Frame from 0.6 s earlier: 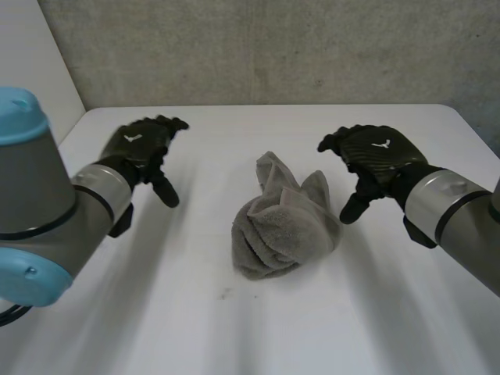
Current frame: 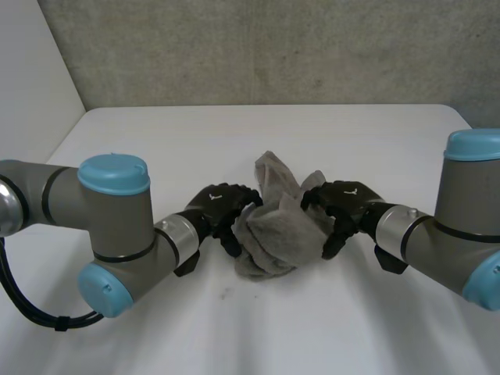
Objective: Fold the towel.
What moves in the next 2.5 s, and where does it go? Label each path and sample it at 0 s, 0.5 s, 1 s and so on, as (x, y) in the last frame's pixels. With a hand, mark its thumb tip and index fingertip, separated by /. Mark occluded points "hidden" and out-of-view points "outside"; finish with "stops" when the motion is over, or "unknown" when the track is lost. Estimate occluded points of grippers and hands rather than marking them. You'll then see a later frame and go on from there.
gray towel: (286, 221) (277, 98) (271, 190) (266, 245) stops
left robot hand: (236, 253)/(259, 203) (187, 84)/(191, 62) (197, 180)/(205, 133) (187, 247)/(199, 190) (173, 242)/(183, 209) (143, 237)/(151, 213)
right robot hand: (327, 255)/(304, 207) (360, 53)/(353, 25) (368, 164)/(358, 143) (373, 230)/(361, 213) (374, 228)/(362, 210) (396, 226)/(377, 205)

